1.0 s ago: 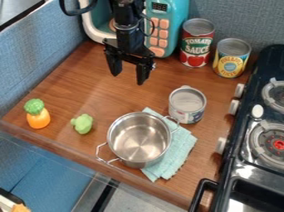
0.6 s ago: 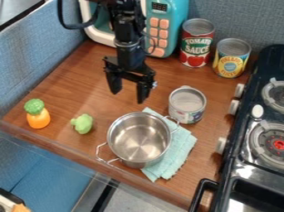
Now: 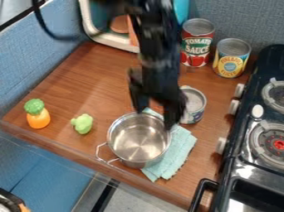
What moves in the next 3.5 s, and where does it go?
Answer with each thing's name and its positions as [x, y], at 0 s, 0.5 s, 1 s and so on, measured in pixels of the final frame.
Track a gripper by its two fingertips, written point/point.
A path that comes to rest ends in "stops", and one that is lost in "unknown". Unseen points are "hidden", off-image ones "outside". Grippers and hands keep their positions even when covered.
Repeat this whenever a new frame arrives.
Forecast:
small steel pot with handles: [139, 140] [139, 140] [139, 140] [129, 130] [119, 110] [110, 75] [101, 70] [95, 72]
black robot gripper: [139, 112]/[169, 129] [141, 151]/[167, 174] [146, 161]/[158, 175] [142, 143]/[149, 153] [134, 117]/[139, 123] [121, 77]/[126, 82] [112, 75]/[120, 82] [105, 81]/[117, 91]

